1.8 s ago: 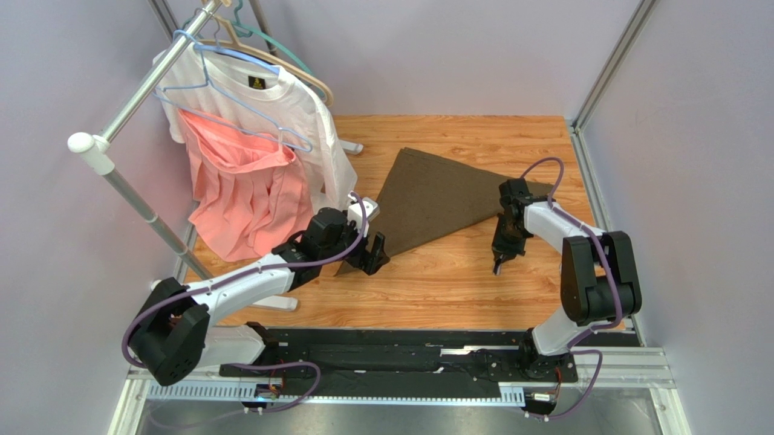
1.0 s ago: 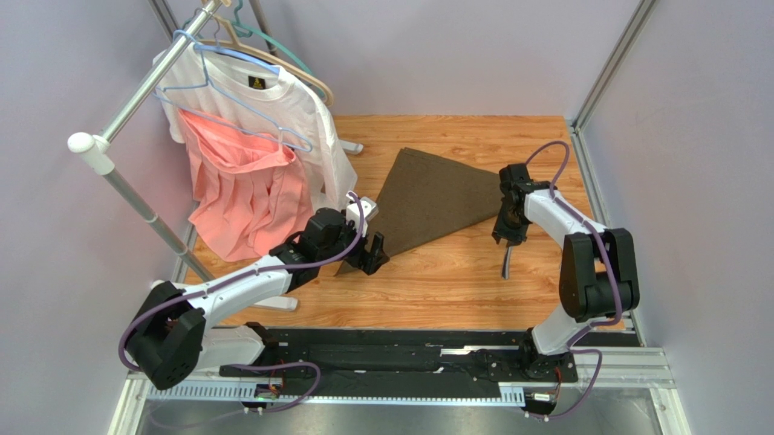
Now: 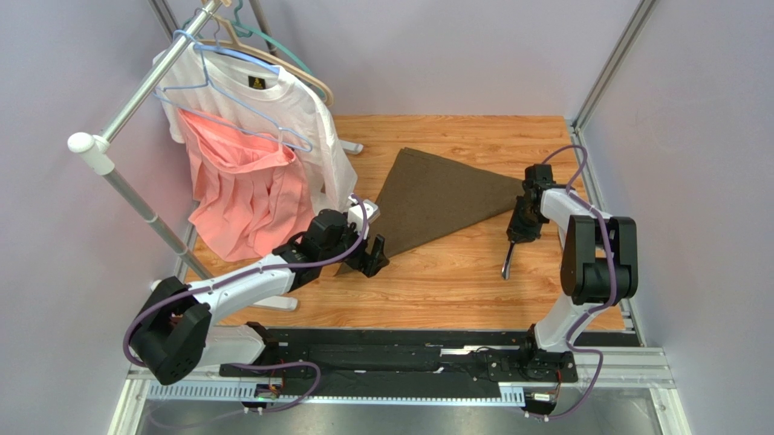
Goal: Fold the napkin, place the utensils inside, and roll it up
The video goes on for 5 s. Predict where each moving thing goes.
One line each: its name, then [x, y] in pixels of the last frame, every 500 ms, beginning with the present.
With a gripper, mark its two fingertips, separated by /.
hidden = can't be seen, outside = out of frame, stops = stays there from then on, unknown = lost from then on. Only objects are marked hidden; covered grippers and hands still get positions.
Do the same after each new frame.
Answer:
table knife: [512, 244] [515, 247] [523, 259] [524, 262] [524, 262] [524, 262] [524, 262] [520, 260] [505, 251] [488, 242] [482, 233]
robot's right gripper: [510, 239]/[517, 241] [512, 241]/[513, 241] [497, 240]/[497, 240] [490, 242]/[502, 248] [483, 263]/[498, 273] [490, 263]/[501, 275] [491, 268]/[499, 278] [489, 271]/[494, 276] [473, 264]/[477, 268] [455, 257]/[459, 260] [452, 246]/[455, 249]

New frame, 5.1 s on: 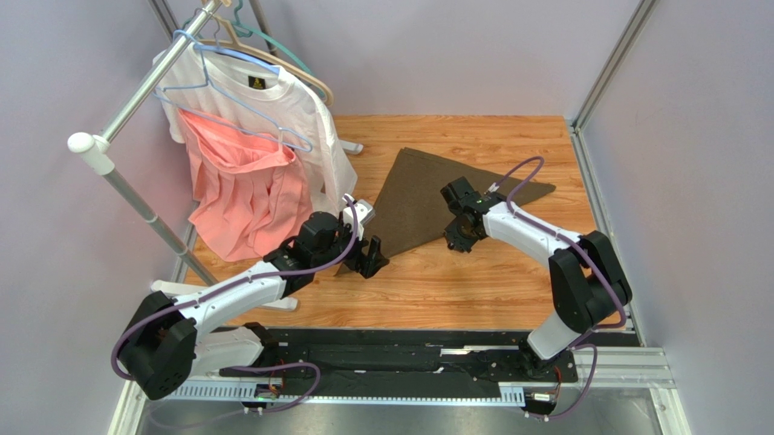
robot's right gripper: [451, 243]/[455, 246] [448, 235]/[451, 239] [444, 225]/[444, 225] [466, 233]/[473, 243] [494, 227]/[502, 237] [507, 214]/[515, 221] [502, 212]/[510, 218] [504, 213]/[508, 216] stops

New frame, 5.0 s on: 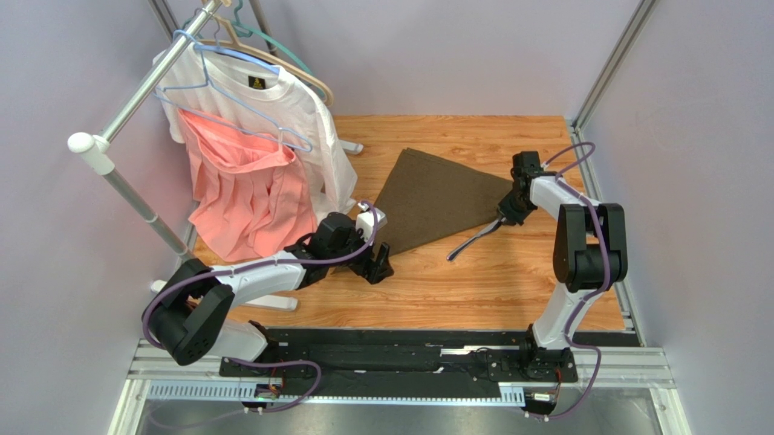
robot's left gripper: [375, 256]/[393, 272] [388, 259]/[404, 278] [422, 256]/[437, 278] [439, 258]/[453, 279] [442, 260]/[454, 277] [448, 254]/[458, 265] [452, 254]/[457, 260] [456, 258]/[456, 258] [454, 259]/[454, 259] [452, 259]/[463, 272] [465, 261]/[477, 274]
robot's right gripper: [503, 220]/[505, 222] [503, 221]/[511, 229] [500, 220]/[508, 227] [496, 217]/[503, 223] [493, 216]/[498, 221] [492, 222]/[497, 227] [491, 227]/[497, 232] [491, 231]/[496, 236] [500, 232]/[506, 238] [516, 226]/[521, 233] [513, 224]/[518, 231]

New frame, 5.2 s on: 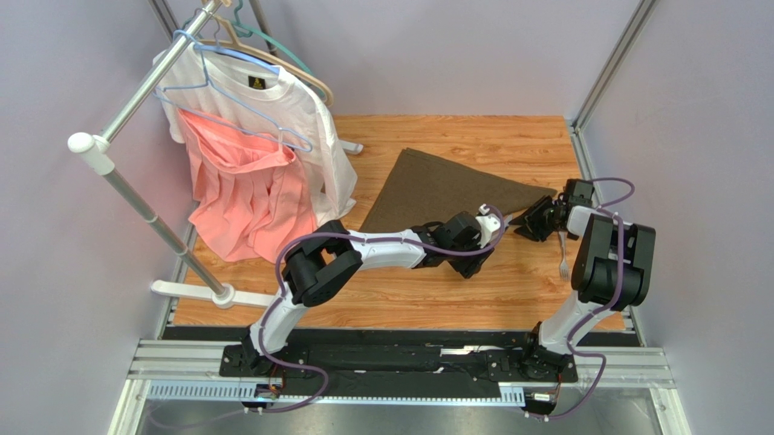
table knife: [491, 238] [488, 241] [482, 242] [469, 240] [470, 240] [469, 240] [466, 249] [455, 259] [449, 264] stops
robot's left gripper: [468, 259]/[479, 271] [466, 257]/[472, 263] [453, 257]/[458, 261] [430, 257]/[442, 268] [434, 258]/[446, 269] [445, 255]/[453, 263] [440, 267]/[444, 271] [416, 277]/[424, 284] [410, 273]/[422, 284] [406, 284]/[420, 293] [413, 287]/[420, 291]
robot's right gripper: [511, 222]/[516, 230] [506, 221]/[510, 228] [512, 231]/[518, 238] [510, 224]/[516, 230] [501, 220]/[507, 226] [497, 214]/[503, 220] [486, 227]/[491, 233] [487, 241]/[493, 247] [481, 234]/[487, 239] [473, 235]/[479, 239] [472, 236]/[478, 239]

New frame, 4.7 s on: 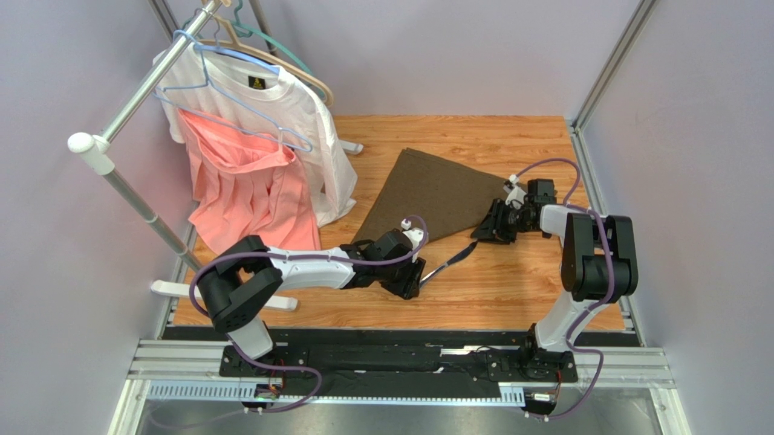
silver fork: hidden hidden [564, 255] [564, 255] [564, 255] [564, 255] [559, 253] [549, 247] [500, 211] [432, 199] [431, 203]
robot's left gripper: [406, 286]/[418, 293] [416, 287]/[422, 290] [428, 284]/[433, 287] [423, 263]/[437, 271] [405, 226]/[420, 233] [400, 226]/[415, 232] [401, 227]/[416, 233] [398, 220]/[412, 227] [378, 208]/[393, 216] [369, 212]/[383, 220] [369, 212]/[383, 220]
robot's right gripper: [472, 235]/[478, 239] [470, 238]/[477, 242] [470, 242]/[477, 246] [544, 223]/[554, 229] [564, 242]/[575, 247] [560, 244]/[570, 248] [559, 241]/[564, 243] [555, 242]/[557, 243] [502, 197]/[503, 198] [443, 192]/[444, 193] [444, 199]/[445, 200]

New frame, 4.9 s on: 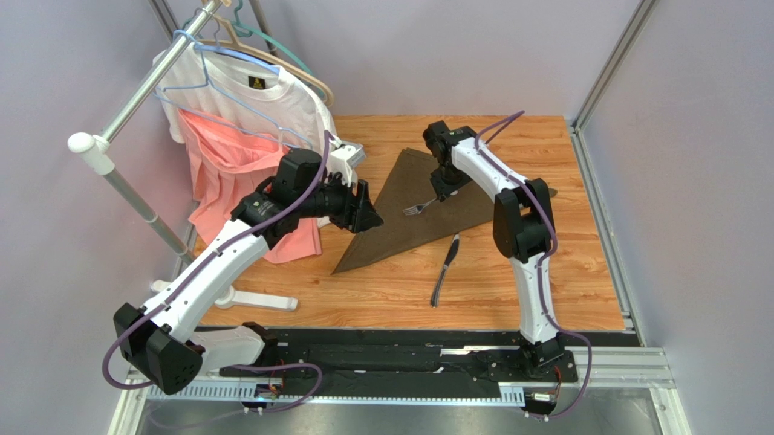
silver fork: [431, 202] [432, 210] [433, 217] stops
robot's left gripper: [369, 212]/[383, 220] [369, 212]/[383, 220] [368, 212]/[384, 221] [368, 212]/[384, 221] [369, 213]/[384, 222] [369, 213]/[384, 222] [368, 212]/[384, 222] [365, 211]/[382, 220] [398, 235]/[413, 245] [432, 249]/[447, 256] [453, 258]/[467, 266]
robot's right gripper: [444, 197]/[444, 198] [447, 208]/[447, 209] [446, 212]/[447, 213] [447, 213]/[448, 214] [450, 213]/[451, 214] [451, 212]/[453, 215] [451, 204]/[458, 215] [463, 184]/[475, 194] [506, 205]/[519, 215] [498, 206]/[511, 215] [495, 228]/[507, 237]

